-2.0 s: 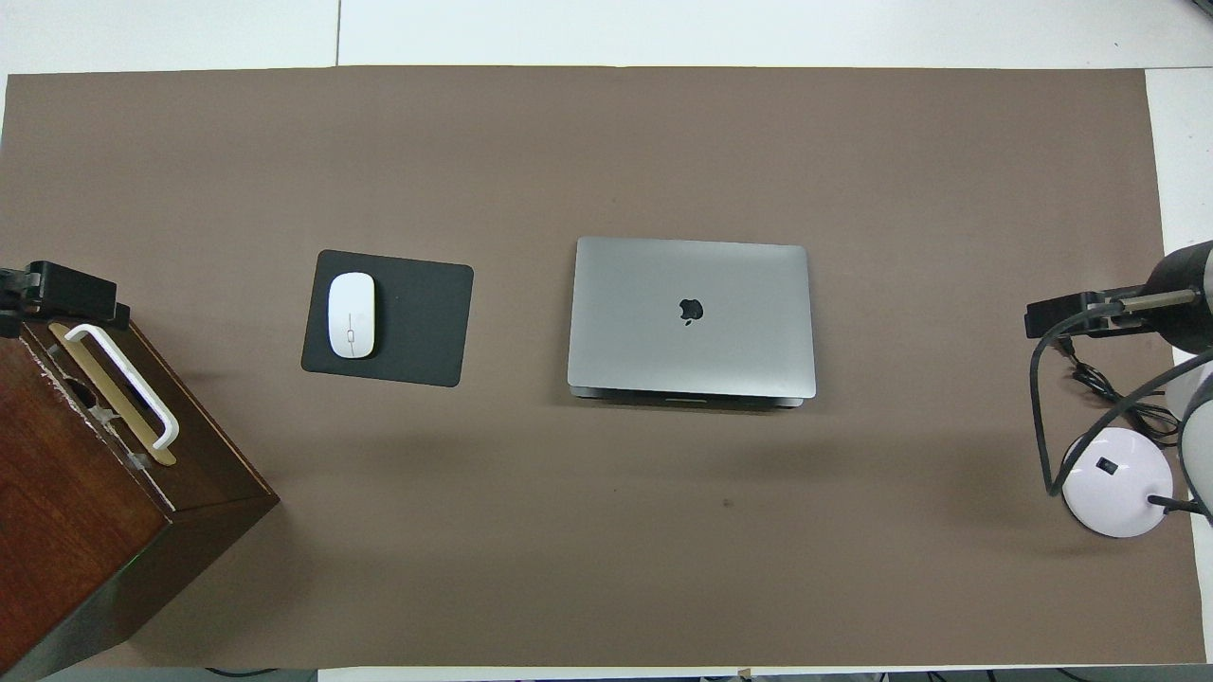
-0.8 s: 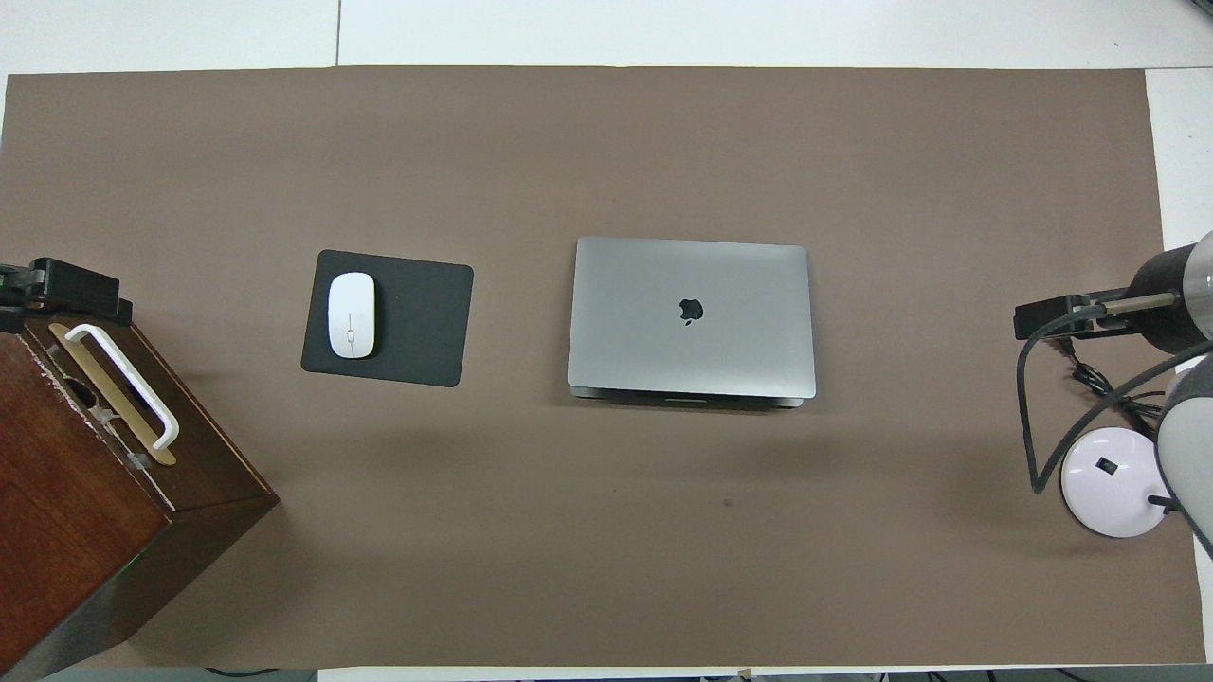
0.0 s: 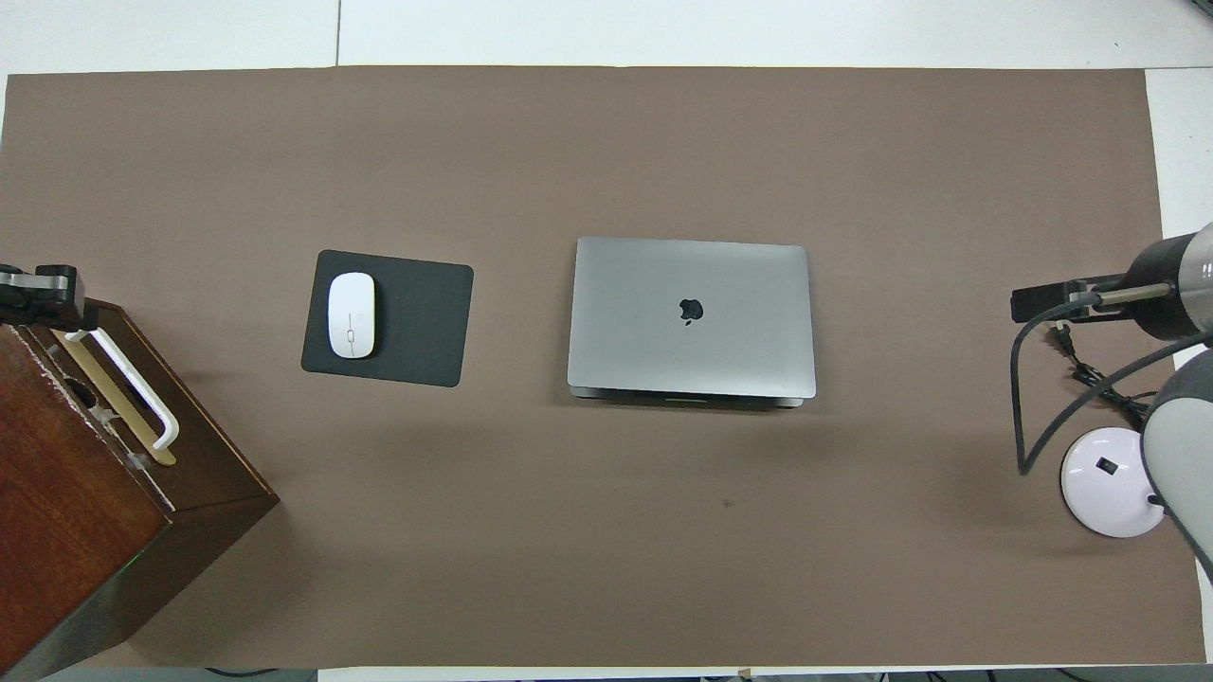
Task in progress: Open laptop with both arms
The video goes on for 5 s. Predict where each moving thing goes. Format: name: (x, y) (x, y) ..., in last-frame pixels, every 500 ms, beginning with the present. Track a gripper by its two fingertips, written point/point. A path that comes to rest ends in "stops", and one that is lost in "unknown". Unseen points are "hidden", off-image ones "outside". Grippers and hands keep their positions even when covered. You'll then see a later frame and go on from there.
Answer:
robot's left gripper: (88, 317)/(70, 318) (108, 299)/(108, 299) (206, 310)/(205, 310) (299, 347)/(298, 347) (397, 375)/(396, 375) (458, 386)/(458, 386) (517, 397)/(517, 396) (549, 410)/(548, 410) (563, 415)/(562, 415) (576, 398)/(576, 397) (585, 387)/(585, 387)
robot's right gripper: (1119, 298)/(1019, 306) (1022, 252)/(944, 250) (900, 277)/(843, 258) (841, 303)/(791, 276) (789, 324)/(743, 294) (746, 355)/(703, 322) (730, 376)/(684, 345) (731, 381)/(686, 351) (721, 395)/(677, 364) stops

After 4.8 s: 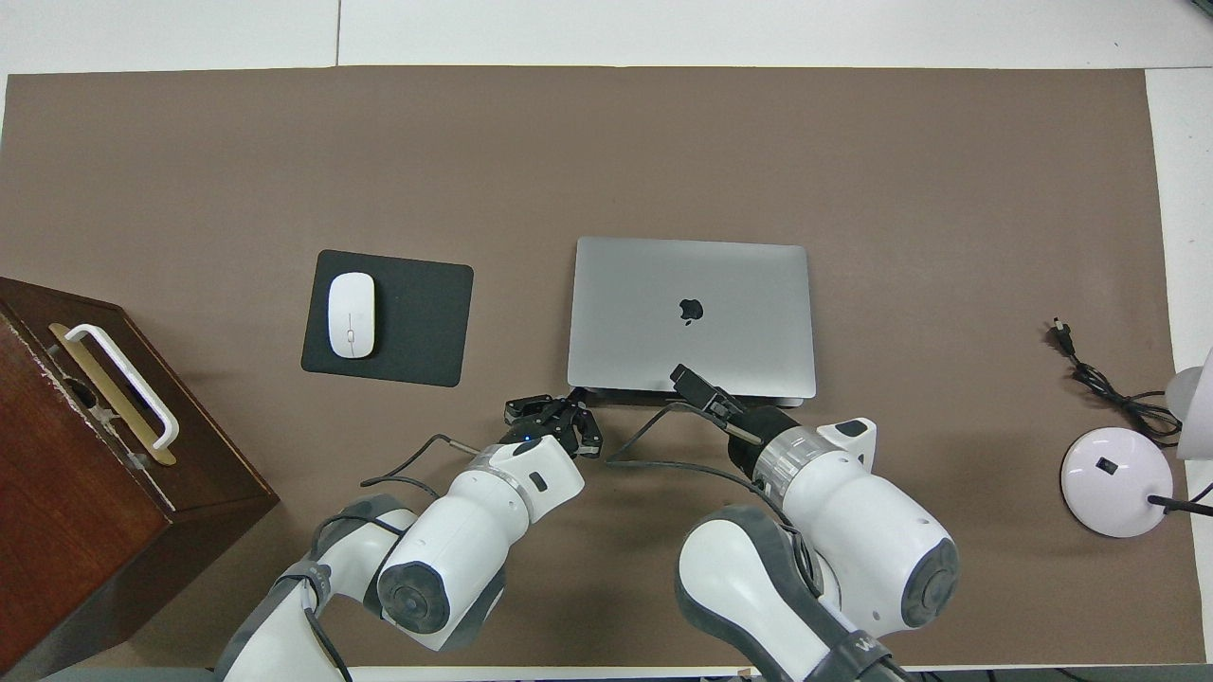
robot's right gripper: (722, 403)/(677, 372) (722, 403)/(677, 372) (721, 403)/(676, 372) (719, 397)/(674, 366) (719, 394)/(674, 363) (709, 384)/(665, 353) (700, 367)/(657, 334) (694, 353)/(651, 319) (681, 337)/(638, 302) (675, 316)/(629, 284) (696, 281)/(643, 251)

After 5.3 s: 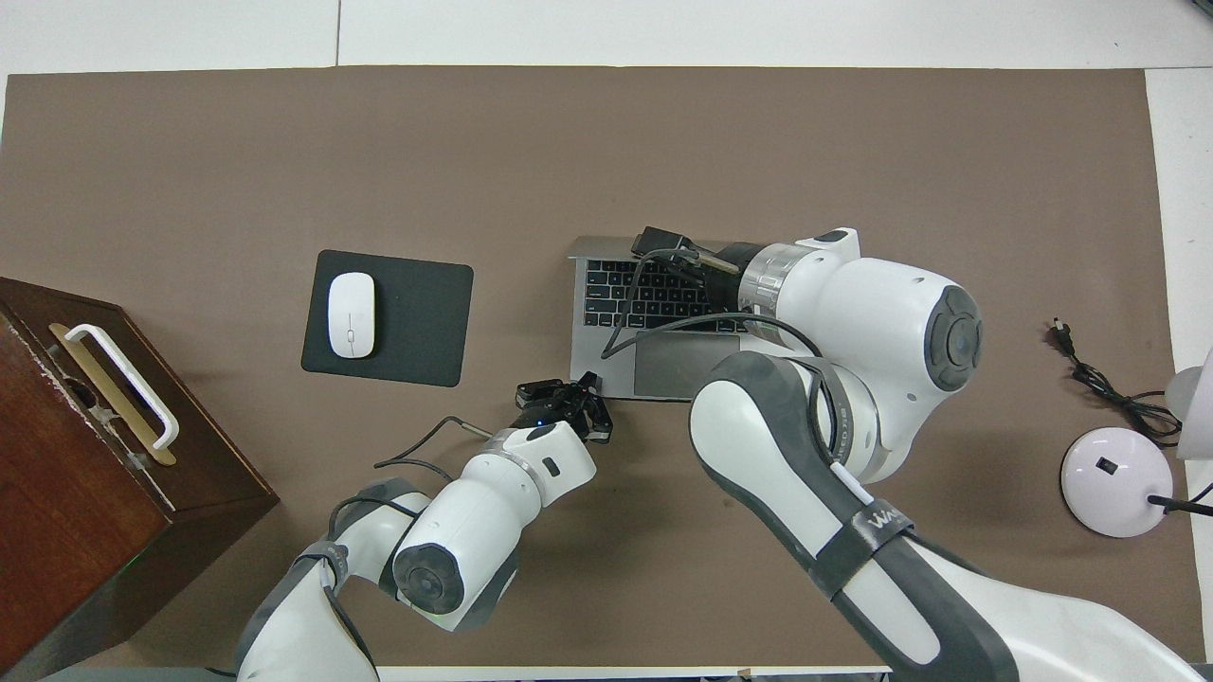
silver laptop: (694, 320) (694, 318) (696, 304) (697, 293) stops
robot's left gripper: (593, 375)/(592, 374) (593, 375)/(592, 374) (593, 375)/(592, 374) (593, 375)/(592, 374) (593, 375)/(592, 374) (593, 375)/(592, 374) (591, 373)/(591, 372) (588, 363)/(587, 363) (582, 354)/(581, 354) (584, 350)/(583, 349) (544, 341)/(543, 341)
robot's right gripper: (694, 275)/(639, 244) (711, 253)/(652, 221) (747, 221)/(683, 191) (770, 201)/(701, 176) (784, 194)/(715, 171) (808, 192)/(735, 176) (865, 192)/(786, 189) (949, 194)/(865, 208) (1039, 193)/(951, 211) (1100, 244)/(1004, 259) (1138, 283)/(1041, 289)

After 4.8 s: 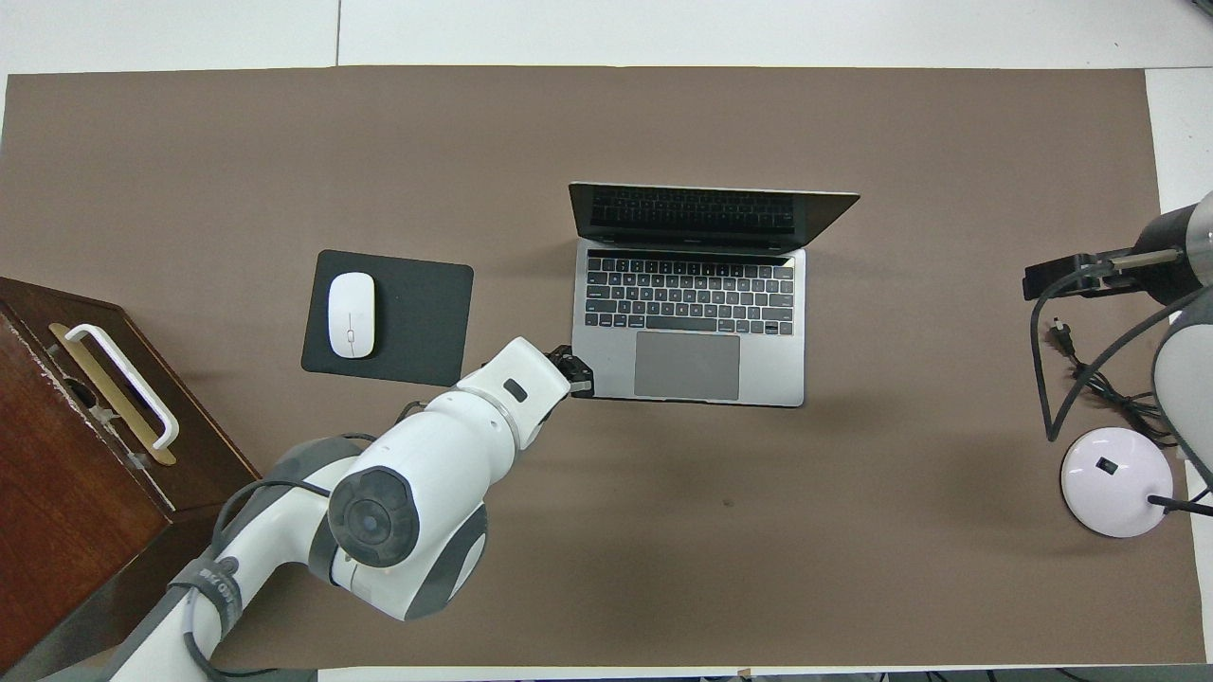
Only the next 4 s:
robot's left gripper: (569, 349)/(568, 349) (500, 333)/(500, 333) (390, 330)/(385, 330) (256, 315)/(178, 316) (121, 287)/(25, 303) (85, 258)/outside (143, 278)/(46, 290) (134, 289)/(34, 301) (122, 300)/(19, 310)
robot's right gripper: (1125, 278)/(1029, 286) (1150, 278)/(1050, 284) (1157, 276)/(1056, 279) (1182, 275)/(1076, 278) (1181, 275)/(1075, 278) (1173, 277)/(1068, 281) (1167, 280)/(1063, 284) stops

